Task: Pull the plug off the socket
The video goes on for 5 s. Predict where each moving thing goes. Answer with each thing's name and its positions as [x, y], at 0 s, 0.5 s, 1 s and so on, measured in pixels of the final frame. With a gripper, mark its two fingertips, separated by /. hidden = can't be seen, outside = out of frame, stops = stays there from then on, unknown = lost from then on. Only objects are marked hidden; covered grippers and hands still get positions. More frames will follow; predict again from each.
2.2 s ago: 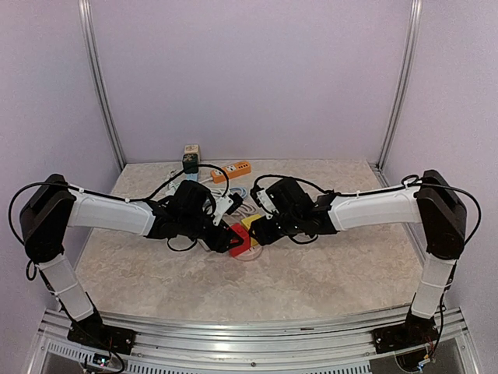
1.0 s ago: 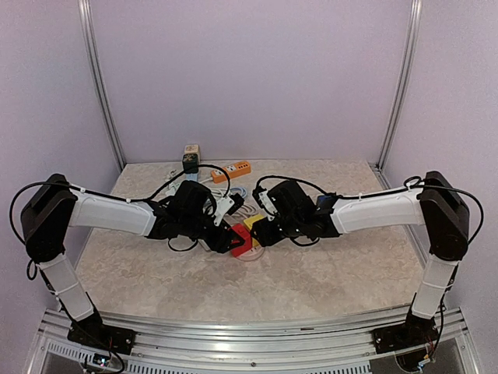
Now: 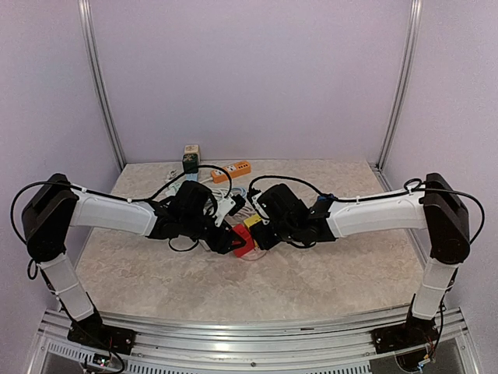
round pink socket: [250, 245] [251, 245] [252, 245] [252, 246] [254, 246] [254, 246] [255, 248] [256, 248] stops

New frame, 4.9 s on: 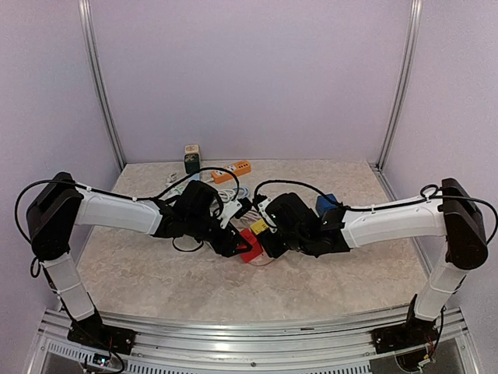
yellow cube adapter: [262, 231] [261, 232] [266, 232] [265, 228] [265, 218] [293, 199] [342, 214] [345, 223] stops
robot's right gripper: [258, 240]/[274, 228] [257, 240]/[273, 227] [262, 237]/[279, 228] [255, 234]/[272, 221] [251, 231]/[268, 218] [288, 200]/[308, 194] [336, 212]/[354, 212] [339, 220]/[356, 220] [339, 223]/[356, 222] [334, 222]/[363, 220] [327, 204]/[357, 200]

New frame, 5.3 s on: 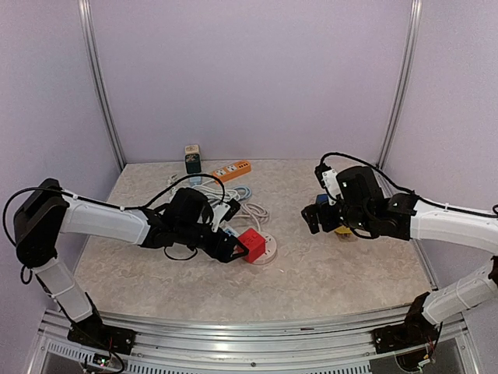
round pink socket: [260, 248] [259, 248] [259, 248] [259, 248] [260, 247] [260, 246] [254, 245] [252, 245] stops
robot's left gripper: [232, 241]/[247, 252] [201, 217]/[221, 224] [171, 206]/[190, 203] [166, 210]/[184, 203] [179, 219]/[194, 212] [204, 226]/[217, 215] [223, 234]/[236, 222] [232, 240]/[242, 231] [237, 238]/[241, 234] stops
robot's right gripper: [302, 213]/[331, 201] [254, 232]/[280, 212] [236, 244]/[262, 223] [242, 253]/[263, 236] [244, 250]/[260, 239] [246, 246]/[261, 235] [239, 249]/[254, 235] [239, 249]/[253, 236] [239, 250]/[253, 236] [241, 247]/[256, 235] [244, 243]/[257, 233]

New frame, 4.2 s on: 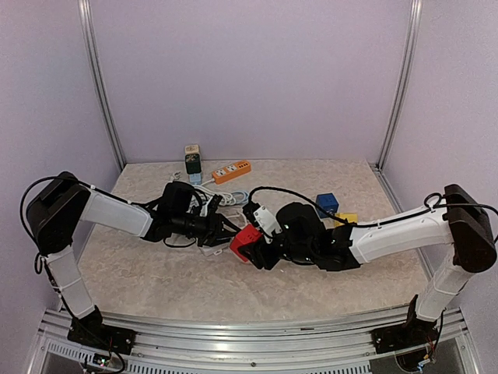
red cube adapter: [245, 242] [245, 241] [246, 240] [245, 239] [244, 239] [244, 238] [242, 238] [249, 219] [289, 215] [322, 214] [330, 220]
round pink socket: [251, 245] [250, 245] [249, 245] [248, 245] [247, 245] [245, 245] [244, 245] [242, 248] [244, 247] [254, 242] [270, 238]
robot's left gripper: [237, 238]/[241, 233] [237, 236]/[241, 232] [235, 234]/[240, 231] [235, 234]/[240, 231] [235, 234]/[239, 231] [234, 233]/[238, 230] [233, 233]/[237, 230] [230, 239]/[234, 235] [230, 238]/[234, 235] [241, 232]/[246, 229] [259, 230]/[265, 227]
robot's right gripper: [240, 249]/[254, 236] [244, 244]/[257, 234] [244, 242]/[257, 233] [239, 245]/[254, 232] [239, 244]/[254, 232] [240, 241]/[254, 231] [238, 241]/[253, 230] [243, 224]/[262, 213] [292, 205]/[311, 200] [317, 215]/[335, 212] [322, 220]/[340, 217]

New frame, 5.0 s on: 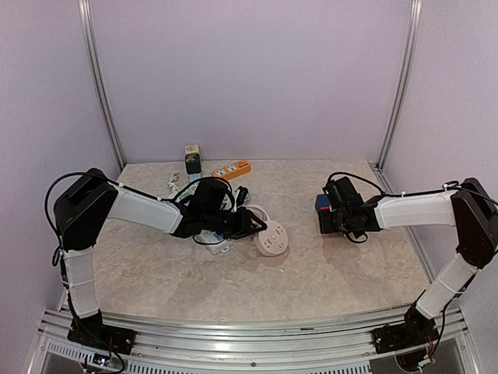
red cube adapter: [330, 221] [332, 225] [334, 240] [335, 249] stops
round pink socket: [271, 238] [271, 241] [272, 242] [272, 242] [272, 242] [272, 242] [272, 242] [272, 242] [272, 242] [272, 242] [280, 246]
white power strip: [201, 224] [201, 224] [201, 224] [201, 224] [201, 224] [201, 224] [201, 224] [201, 224] [201, 224] [200, 224] [208, 232]
black plug adapter: hidden hidden [202, 214] [202, 214] [202, 214] [202, 214] [202, 214] [202, 214] [202, 214] [202, 215] [210, 223]
robot's left gripper: [260, 230]/[265, 228] [255, 237]/[268, 233] [238, 223]/[260, 220] [198, 194]/[222, 189] [163, 181]/[185, 175] [150, 183]/[171, 175] [145, 181]/[167, 174] [145, 182]/[167, 175] [145, 182]/[167, 175] [146, 183]/[167, 177] [149, 186]/[170, 179]
robot's right gripper: [322, 220]/[340, 218] [323, 223]/[341, 220] [321, 221]/[348, 217] [312, 198]/[340, 192] [247, 210]/[274, 196] [217, 222]/[239, 212] [205, 225]/[225, 217] [203, 226]/[223, 215] [208, 231]/[221, 215] [209, 231]/[214, 222] [218, 238]/[222, 230]

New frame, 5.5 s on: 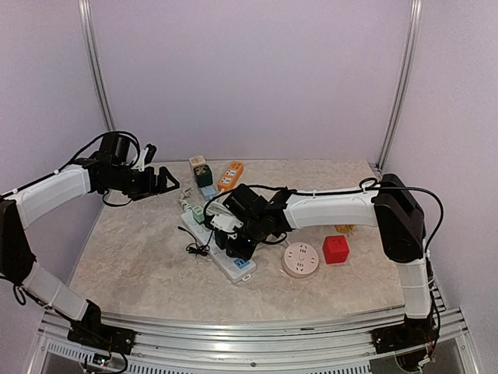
white power strip: [218, 246] [219, 246] [218, 246] [215, 243] [212, 238] [209, 234] stops
black plug adapter: [220, 238] [221, 238] [220, 237] [218, 234] [214, 229] stops
mint green plug: [198, 213] [198, 213] [198, 213] [199, 211] [200, 207] [201, 204] stops
robot's left gripper: [157, 192]/[179, 186] [158, 192]/[179, 186] [158, 192]/[179, 186] [178, 228]/[197, 216] [192, 247]/[208, 231] [195, 249]/[205, 236] [198, 247]/[205, 237] stops
robot's right gripper: [229, 255]/[234, 246] [229, 257]/[235, 245] [230, 255]/[234, 246] [220, 247]/[226, 240] [213, 242]/[221, 236] [212, 240]/[219, 235] [211, 239]/[218, 235] [210, 240]/[218, 235] [212, 239]/[220, 235] [213, 239]/[221, 235] [212, 236]/[220, 230]

